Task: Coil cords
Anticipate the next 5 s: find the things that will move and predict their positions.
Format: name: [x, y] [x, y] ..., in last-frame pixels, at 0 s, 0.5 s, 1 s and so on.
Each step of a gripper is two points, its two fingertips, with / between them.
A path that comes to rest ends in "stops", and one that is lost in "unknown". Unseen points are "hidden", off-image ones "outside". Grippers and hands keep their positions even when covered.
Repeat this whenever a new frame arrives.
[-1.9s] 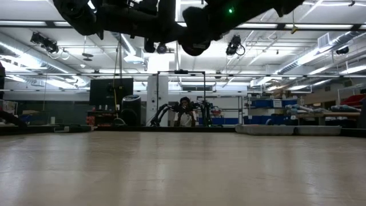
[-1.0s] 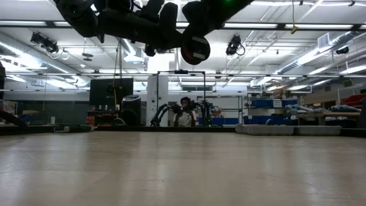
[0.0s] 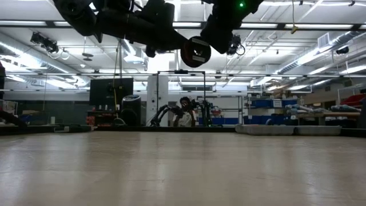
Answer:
black spool of red cable: [196, 52] [192, 51] [189, 50] [190, 62] [192, 83] [194, 99] [196, 115] [197, 122] stops
robot's left gripper: [192, 45]/[192, 45] [189, 40]/[189, 40] [190, 37]/[190, 37] [191, 45]/[191, 45] [196, 73]/[196, 73] [204, 91]/[204, 91] [205, 105]/[205, 105] [206, 106]/[206, 106] [205, 108]/[205, 108] stops
robot's right gripper: [204, 38]/[204, 38] [207, 47]/[207, 47] [206, 50]/[206, 49] [206, 64]/[206, 64] [217, 90]/[217, 90] [223, 107]/[223, 107] [225, 126]/[225, 126] [229, 135]/[228, 134] [234, 139]/[233, 139] [239, 144]/[238, 143] [239, 143]/[238, 142]

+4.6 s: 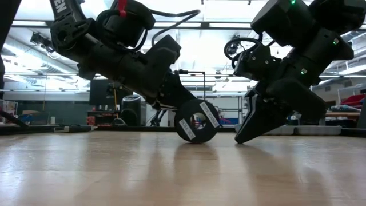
black spool of red cable: [197, 122] [197, 122] [197, 122] [199, 122] [202, 122] [205, 122] [207, 122] stops
robot's left gripper: [203, 110]/[204, 110] [203, 110]/[204, 110] [203, 109]/[203, 109] [201, 108]/[204, 106] [202, 105]/[204, 102] [198, 94]/[200, 91] [198, 87]/[200, 84] [183, 15]/[182, 5] outside outside outside
robot's right gripper: [239, 144]/[238, 143] [239, 143]/[238, 142] [239, 142]/[238, 141] [238, 142]/[238, 141] [239, 142]/[238, 141] [241, 132]/[240, 131] [242, 130]/[241, 129] [251, 81]/[250, 81] outside outside outside

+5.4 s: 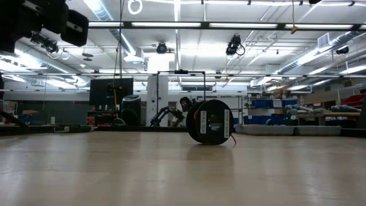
robot's left gripper: outside [58, 6]/outside [57, 0]/outside [51, 27]/[23, 16] [51, 25]/[22, 14] [50, 25]/[22, 14] [44, 41]/[15, 31] [41, 58]/[14, 49] [42, 47]/[15, 38] [44, 40]/[17, 30] [44, 36]/[17, 26]
robot's right gripper: outside outside [321, 41]/[317, 42] [326, 66]/[322, 66] [325, 50]/[321, 51] [325, 42]/[321, 43] [326, 50]/[322, 51] [323, 49]/[319, 50] stops

